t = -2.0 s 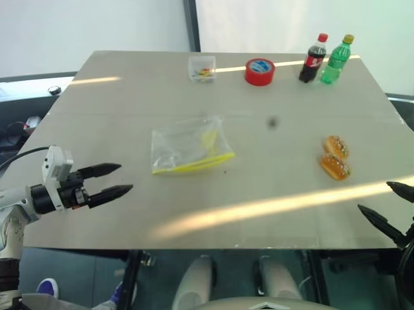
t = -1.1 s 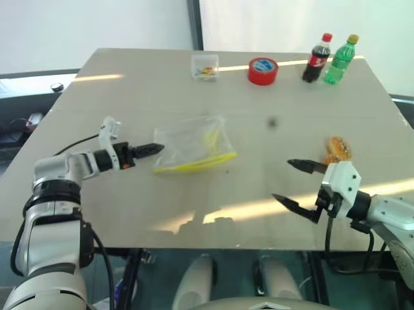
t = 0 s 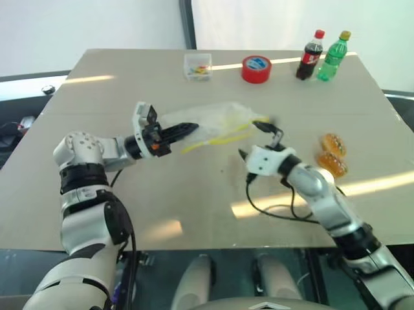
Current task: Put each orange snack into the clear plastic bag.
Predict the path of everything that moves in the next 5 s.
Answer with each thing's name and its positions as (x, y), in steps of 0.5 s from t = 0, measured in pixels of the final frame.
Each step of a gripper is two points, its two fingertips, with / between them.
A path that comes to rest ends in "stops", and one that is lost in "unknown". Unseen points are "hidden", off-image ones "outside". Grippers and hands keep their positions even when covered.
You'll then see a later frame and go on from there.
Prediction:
clear plastic bag with yellow zipper: (214, 125) (213, 126) (210, 136) (232, 125) (253, 114) (239, 112) (237, 112) (241, 112) (241, 115) stops
left gripper: (198, 125)/(199, 125) (194, 121)/(195, 122) (196, 136)/(197, 136) (196, 137)/(202, 142) (199, 138)/(210, 149) (207, 123)/(223, 141) (221, 119)/(232, 139) (221, 112)/(230, 132) (221, 120)/(225, 127) (218, 125)/(219, 127) (216, 126)/(217, 128)
right gripper: (252, 122)/(239, 149) (259, 108)/(245, 134) (246, 112)/(239, 139) (265, 110)/(261, 124) (283, 105)/(282, 108) (270, 104)/(268, 107) (268, 104)/(267, 107) (271, 108)/(270, 111) (269, 109)/(267, 112) (274, 118)/(272, 120) (267, 121)/(263, 123)

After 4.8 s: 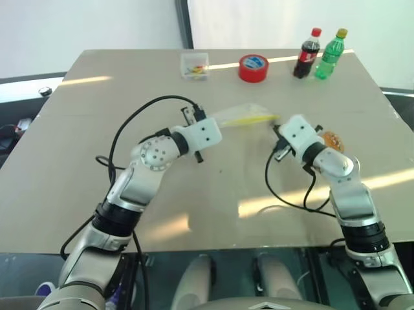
clear plastic bag with yellow zipper: (241, 116) (241, 117) (242, 123) (240, 127) (228, 128) (227, 121) (228, 118) (229, 118) (230, 117) (229, 119) (228, 121)
orange bread roll: hidden (332, 165) (332, 165) (332, 165) (332, 165) (332, 165) (332, 163) (332, 161) (331, 160) (292, 145) (259, 137)
left gripper: (215, 125)/(217, 127) (217, 127)/(218, 129) (222, 131)/(223, 134) (225, 135)/(225, 138) (218, 139)/(219, 141) (209, 133)/(210, 136) (208, 131)/(209, 134) (209, 130)/(210, 133) (210, 129)/(211, 132) (214, 131)/(215, 133) (218, 133)/(219, 135)
right gripper: (278, 123)/(273, 127) (252, 116)/(248, 119) (247, 122)/(244, 124) (245, 127)/(243, 129) (246, 124)/(239, 142) (266, 118)/(256, 143) (289, 128)/(279, 148) (313, 142)/(302, 155) (337, 156)/(325, 162) (298, 143)/(286, 150) (266, 135)/(254, 141)

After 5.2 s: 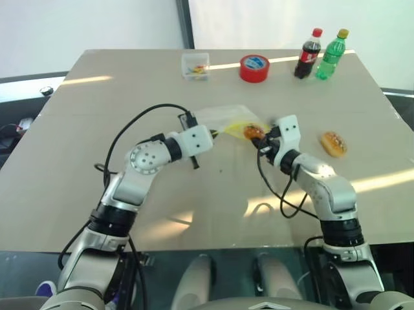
clear plastic bag with yellow zipper: (231, 121) (230, 129) (230, 136) (232, 129) (232, 129) (232, 129) (231, 130) (229, 132) (227, 133) (228, 133) (232, 130)
orange bread roll: (256, 134) (251, 136) (246, 138) (241, 135) (241, 135) (241, 135) (242, 135) (240, 136) (237, 135) (239, 132) (245, 124)
orange bread roll: (334, 145) (334, 145) (334, 145) (333, 144) (334, 142) (308, 139) (259, 141) (250, 142) (242, 141) (237, 142) (243, 139)
left gripper: (217, 132)/(218, 134) (218, 141)/(219, 143) (219, 150)/(219, 152) (213, 140)/(214, 143) (214, 139)/(214, 142) (213, 139)/(213, 142) (215, 142)/(215, 145) (220, 148)/(221, 151) (223, 152)/(223, 155) (220, 150)/(220, 153) (215, 141)/(215, 143)
right gripper: (263, 132)/(250, 139) (258, 134)/(245, 142) (253, 136)/(240, 145) (306, 131)/(286, 141) (341, 137)/(326, 143) (314, 137)/(301, 144) (266, 138)/(254, 146) (257, 138)/(244, 146) (248, 138)/(236, 147) (250, 137)/(238, 150) (273, 133)/(258, 150)

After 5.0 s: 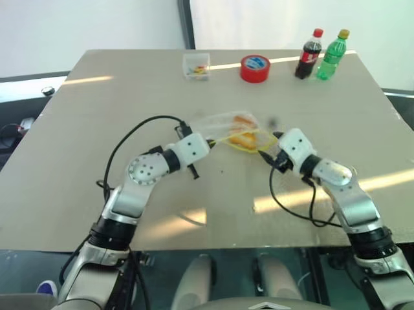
clear plastic bag with yellow zipper: (232, 130) (231, 130) (237, 127) (246, 129) (246, 141) (249, 136) (246, 134) stops
orange bread roll: (245, 124) (245, 124) (247, 121) (260, 128) (264, 137) (266, 134) (261, 134) stops
orange bread roll: (243, 139) (242, 139) (245, 129) (248, 131) (245, 138) stops
left gripper: (215, 141)/(215, 143) (214, 139)/(215, 142) (213, 137)/(214, 139) (217, 126)/(218, 129) (215, 144)/(216, 147) (225, 133)/(226, 136) (225, 132)/(226, 135) (224, 132)/(225, 135) (224, 132)/(225, 135) (224, 132)/(224, 135) (220, 131)/(221, 134)
right gripper: (273, 133)/(258, 150) (270, 131)/(263, 150) (272, 123)/(271, 128) (283, 123)/(282, 128) (299, 151)/(292, 163) (243, 131)/(235, 152) (234, 128)/(230, 141) (229, 130)/(227, 138) (228, 130)/(226, 138) (233, 134)/(232, 137) (263, 138)/(262, 142)

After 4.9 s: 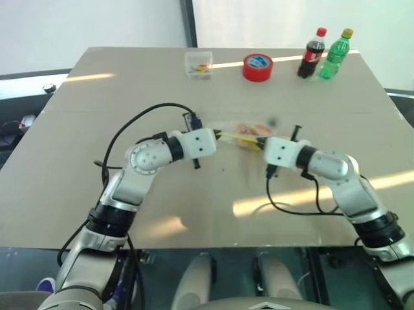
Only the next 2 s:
clear plastic bag with yellow zipper: (246, 136) (246, 134) (253, 115) (249, 130) (244, 144)
orange bread roll: (262, 135) (261, 135) (268, 117) (267, 125) (264, 136)
orange bread roll: (246, 136) (244, 135) (248, 117) (247, 126) (245, 137)
left gripper: (221, 131)/(222, 134) (217, 130)/(217, 133) (218, 110)/(218, 113) (209, 129)/(216, 144) (190, 149)/(205, 174)
right gripper: (257, 139)/(256, 143) (289, 134)/(287, 138) (297, 110)/(296, 114) (305, 127)/(295, 141) (322, 147)/(300, 172)

